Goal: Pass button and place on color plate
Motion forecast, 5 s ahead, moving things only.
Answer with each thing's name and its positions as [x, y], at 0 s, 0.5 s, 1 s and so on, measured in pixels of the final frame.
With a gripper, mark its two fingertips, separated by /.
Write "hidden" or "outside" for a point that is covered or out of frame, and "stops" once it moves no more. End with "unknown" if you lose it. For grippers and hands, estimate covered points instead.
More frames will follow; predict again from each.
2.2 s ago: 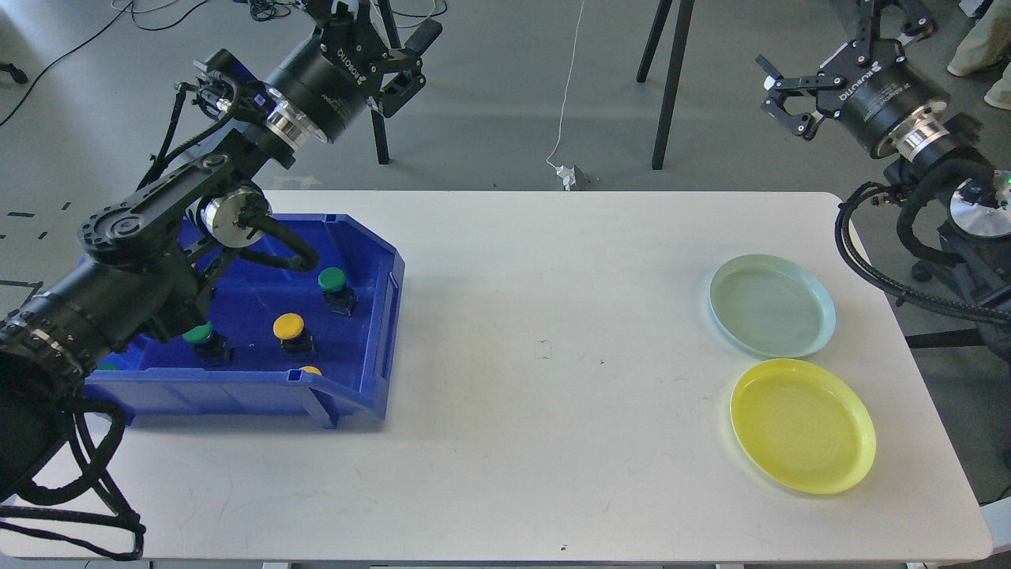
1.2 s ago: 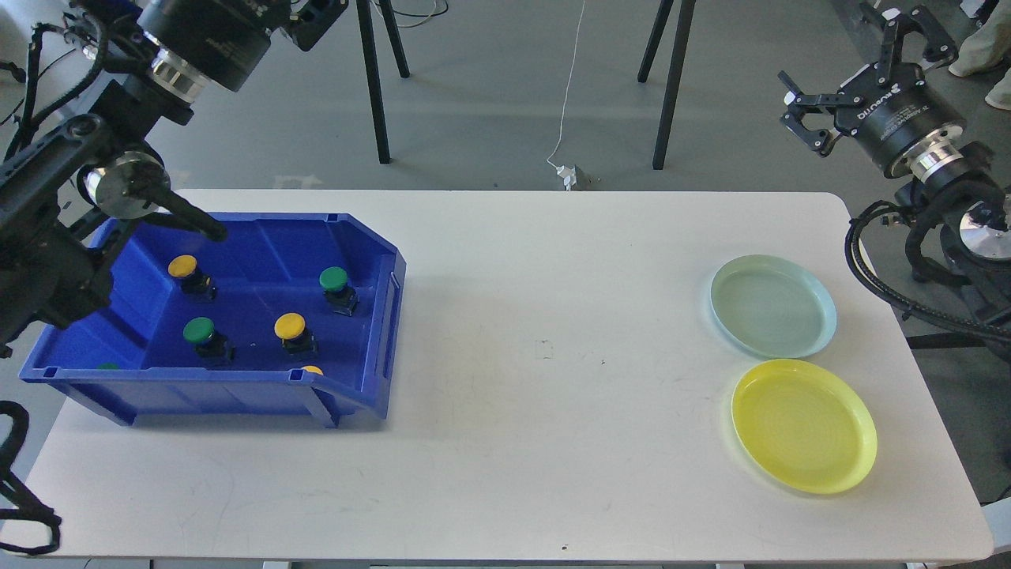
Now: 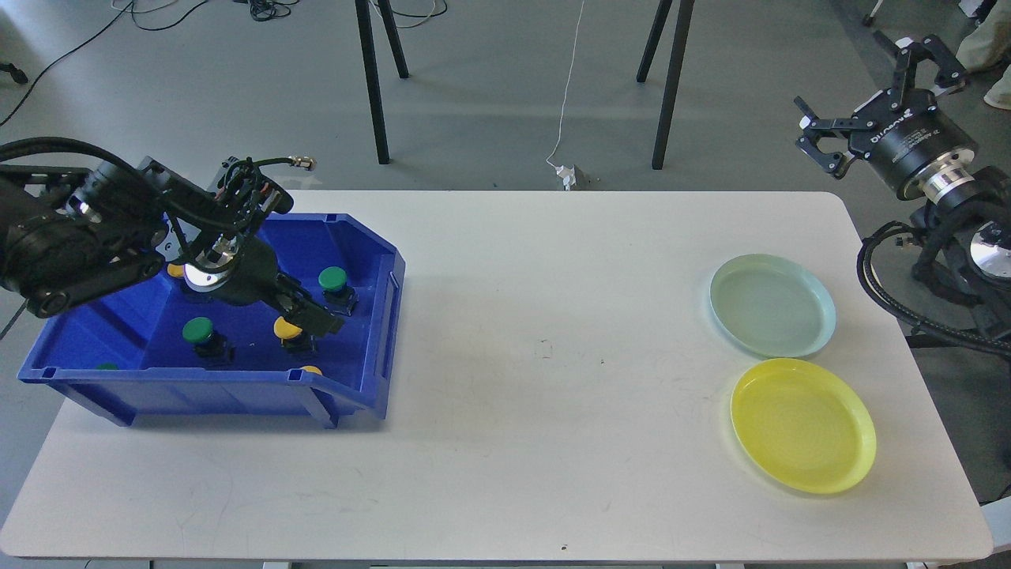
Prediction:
yellow push button: [294, 333] [294, 333] [295, 335] [317, 279] [369, 173] [586, 174] [598, 199] [597, 200] [595, 202] [634, 233] [754, 324]
robot's left gripper: [329, 320]/[286, 287] [328, 335]/[284, 304] [317, 340]/[286, 319] [297, 334]/[296, 333] [350, 156]/[348, 155] [582, 172]/[580, 175] [584, 191]/[582, 193] [584, 189]/[582, 192] [583, 186]/[581, 189] [580, 140]/[560, 187] [568, 127]/[553, 178]
robot's right gripper: [874, 32]/[801, 93] [869, 61]/[799, 119] [869, 66]/[799, 123] [868, 71]/[799, 128] [887, 68]/[821, 131] [773, 98]/[731, 185] [647, 155]/[623, 240] [613, 177]/[600, 231] [602, 197]/[602, 197] [615, 205]/[614, 205] [829, 294]/[828, 295]

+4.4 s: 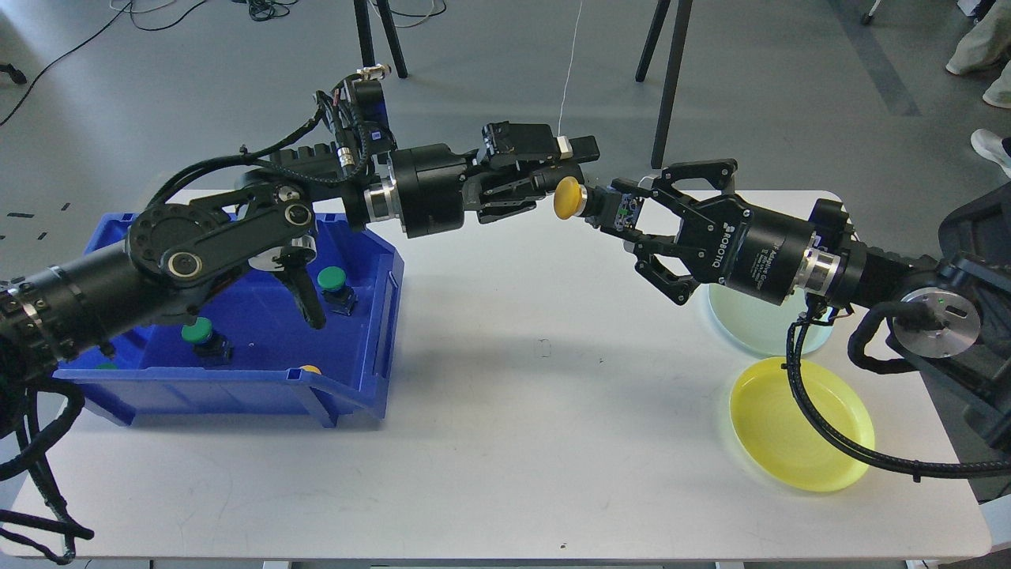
yellow push button: [599, 205] [718, 297] [838, 388] [814, 416] stops
green push button: [207, 340] [207, 340] [207, 340] [207, 340] [207, 340] [207, 340] [207, 340] [208, 339] [210, 338] [210, 338] [221, 306]
robot's left gripper: [584, 149]/[562, 193] [573, 138]/[555, 186] [416, 33]/[410, 89] [226, 156]/[179, 160] [184, 268]/[128, 243] [190, 298]/[136, 272] [220, 308]/[170, 281] [219, 326]/[169, 300] [219, 338]/[172, 314] [215, 342]/[180, 324] [204, 323]/[198, 320]
robot's right gripper: [609, 201]/[609, 202] [745, 240]/[744, 241] [885, 386]/[868, 410] [860, 383]/[817, 438] [984, 218]/[900, 264] [996, 192]/[903, 232] [987, 199]/[896, 239] [984, 204]/[894, 244] stops

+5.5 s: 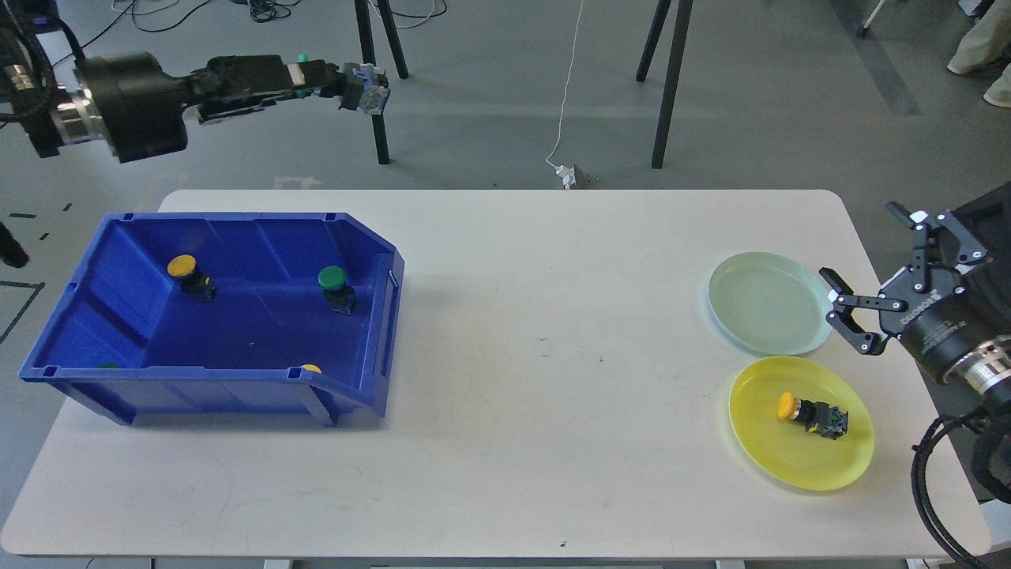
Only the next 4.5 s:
green push button: [341, 82] [481, 183] [483, 186] [481, 185] [478, 183] [475, 182] [552, 182] [797, 183] [813, 283] [797, 300]
robot's left gripper: [319, 84]/[316, 87] [462, 183]/[459, 187] [463, 186]/[460, 191] [462, 184]/[459, 188] [460, 184]/[457, 189] [463, 174]/[450, 197] [462, 163]/[449, 193] [462, 163]/[449, 193] [461, 162]/[448, 192] [408, 117]/[406, 165]
robot's right gripper: [887, 203]/[826, 263] [650, 165]/[628, 235] [549, 137]/[533, 211] [503, 164]/[498, 215] [501, 182]/[499, 193] [502, 177]/[502, 178] [511, 170]/[511, 171] [802, 181]/[802, 182] [845, 287]/[835, 304] [852, 247]/[822, 305]

